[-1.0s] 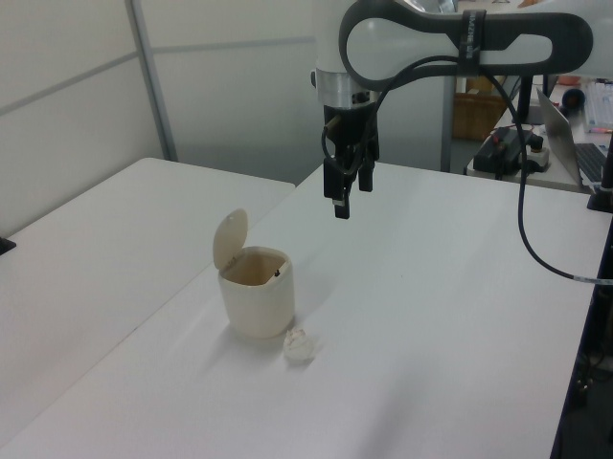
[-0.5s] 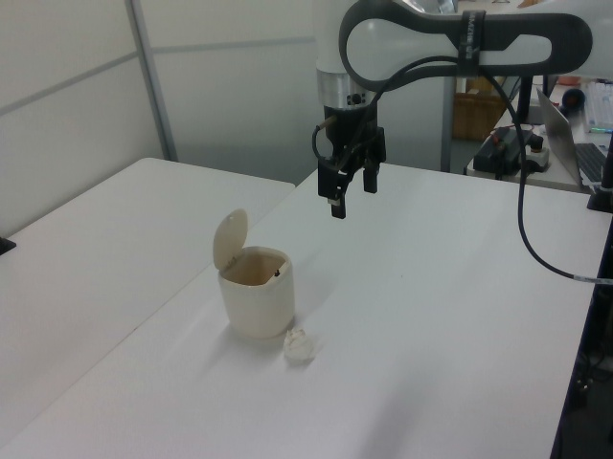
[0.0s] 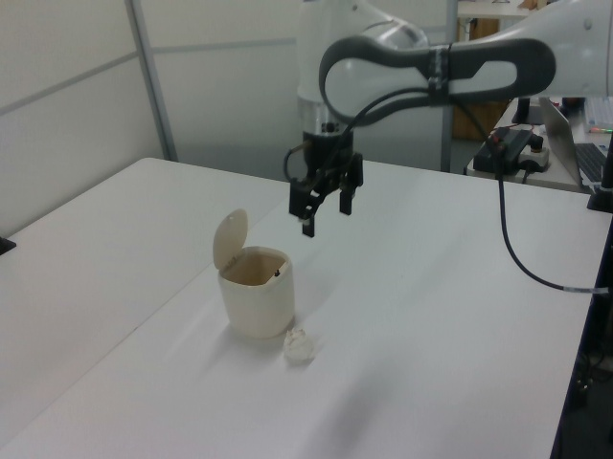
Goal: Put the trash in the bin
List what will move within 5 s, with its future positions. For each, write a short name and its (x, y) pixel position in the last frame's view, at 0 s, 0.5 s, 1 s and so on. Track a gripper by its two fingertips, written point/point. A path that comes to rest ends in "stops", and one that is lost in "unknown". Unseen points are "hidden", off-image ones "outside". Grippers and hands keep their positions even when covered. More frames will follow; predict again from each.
crumpled white paper ball: (299, 345) (299, 345) (299, 345) (301, 344) (305, 343) (302, 304) (293, 257) (269, 263) hidden hidden hidden
gripper: (343, 216)/(308, 236) (322, 293)/(281, 312) (323, 318)/(284, 339) (318, 325)/(281, 347) (307, 337)/(289, 348) (296, 301)/(284, 309) (299, 250)/(286, 257) (270, 243)/(252, 251) (281, 245)/(245, 262) (319, 219)/(288, 245) (341, 203)/(318, 232)

